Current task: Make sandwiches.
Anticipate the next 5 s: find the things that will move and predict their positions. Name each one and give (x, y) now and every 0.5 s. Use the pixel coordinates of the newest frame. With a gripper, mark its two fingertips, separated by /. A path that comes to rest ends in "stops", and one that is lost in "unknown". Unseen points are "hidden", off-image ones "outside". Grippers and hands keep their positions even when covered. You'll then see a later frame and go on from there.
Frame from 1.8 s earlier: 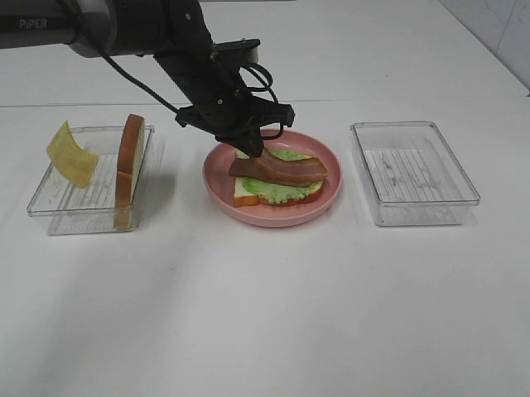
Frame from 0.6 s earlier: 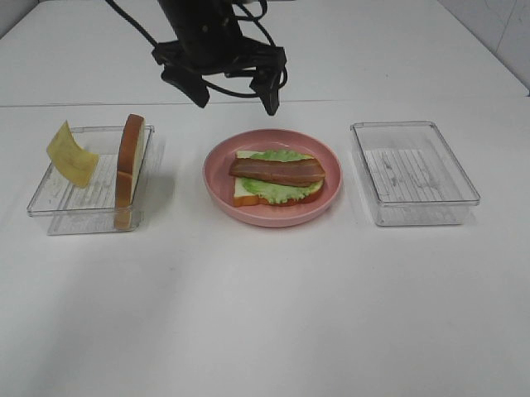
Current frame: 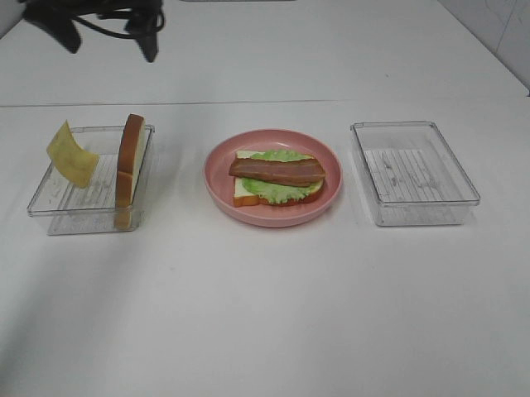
yellow cheese slice: (71, 157) (71, 157) (71, 157) (71, 157) (71, 157) (71, 157) (71, 157) (71, 157) (72, 157) (74, 135) (77, 113)
black robot gripper: (74, 52)/(151, 61) (46, 104)/(119, 112) (35, 137)/(104, 144) (49, 140)/(110, 146) (56, 141)/(109, 146) (53, 143)/(105, 146) (52, 144)/(103, 146) (57, 142)/(96, 145) (60, 141)/(88, 145) (62, 119)/(82, 121) (65, 97)/(77, 98)

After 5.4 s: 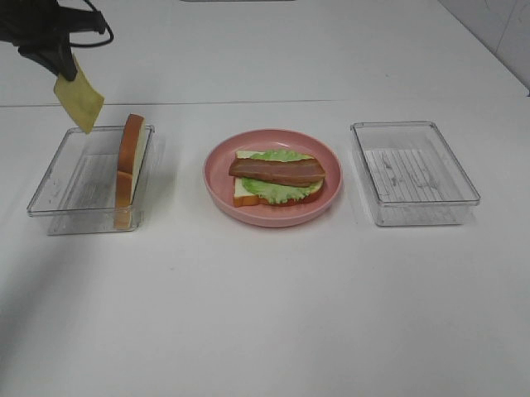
yellow cheese slice: (79, 96) (174, 65) (256, 52) (283, 107) (303, 152) (289, 158) (282, 164) stops
black robot gripper: (67, 79)/(73, 79) (160, 44)/(167, 44) (241, 29)/(248, 28) (273, 89)/(280, 87) (294, 138)/(301, 137) (275, 148)/(281, 146) (251, 131)/(291, 138) (217, 74)/(282, 85) (157, 20)/(235, 27) (58, 77)/(140, 72) (86, 130)/(163, 126)

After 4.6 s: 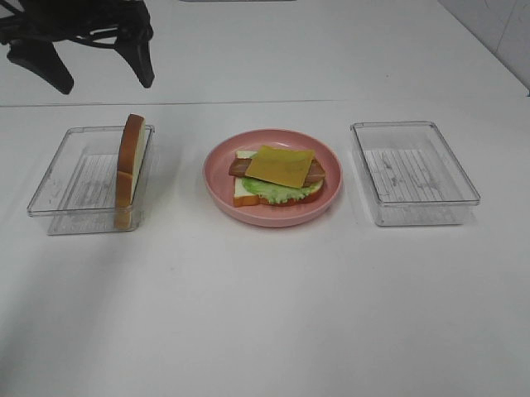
white bread slice: (130, 170) (130, 170) (130, 170) (118, 172) (113, 145) (110, 111) (108, 77) (235, 68) (279, 122) (293, 150) (285, 158)
black robot gripper: (67, 93)/(147, 88) (91, 139)/(167, 136) (95, 161)/(168, 164) (98, 162)/(133, 167) (97, 133)/(122, 137) (93, 98)/(119, 101) (89, 63)/(115, 65) (218, 65)/(236, 57) (263, 123)/(280, 111) (276, 153)/(292, 141) (250, 151)/(285, 138)

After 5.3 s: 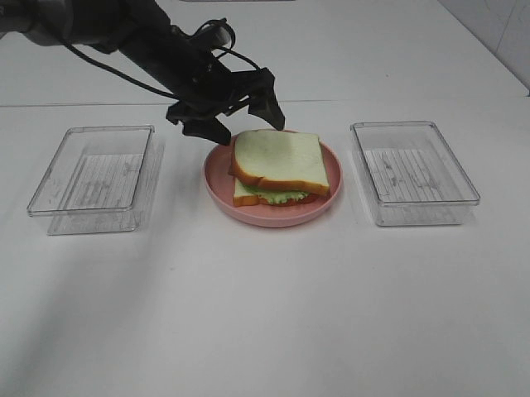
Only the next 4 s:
black robot gripper: (227, 144)/(281, 129) (99, 93)/(174, 108) (0, 73)/(23, 84) outside outside outside outside outside outside

